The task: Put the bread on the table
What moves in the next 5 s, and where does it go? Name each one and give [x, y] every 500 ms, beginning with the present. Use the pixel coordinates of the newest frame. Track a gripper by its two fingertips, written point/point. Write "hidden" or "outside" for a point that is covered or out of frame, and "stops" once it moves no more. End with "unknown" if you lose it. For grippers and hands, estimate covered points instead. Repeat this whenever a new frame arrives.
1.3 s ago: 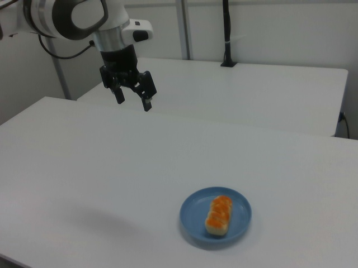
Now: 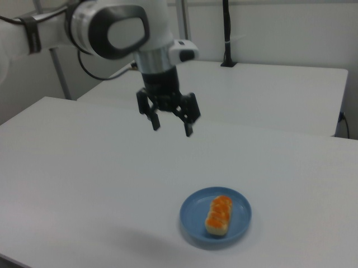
golden bread loaf: [219, 216] [219, 216] [219, 216] [212, 206] [195, 182] [177, 159] [160, 159] [142, 167] [140, 169] stops
gripper: [188, 134]/[158, 129] [223, 187]/[191, 183] [229, 209]/[199, 203] [233, 216]/[207, 211] [225, 219]/[216, 217] [191, 171]/[182, 168] [136, 145]/[129, 142] [141, 166]/[134, 164] [147, 172]/[132, 169] [150, 152]/[130, 147] [146, 112]/[126, 105]

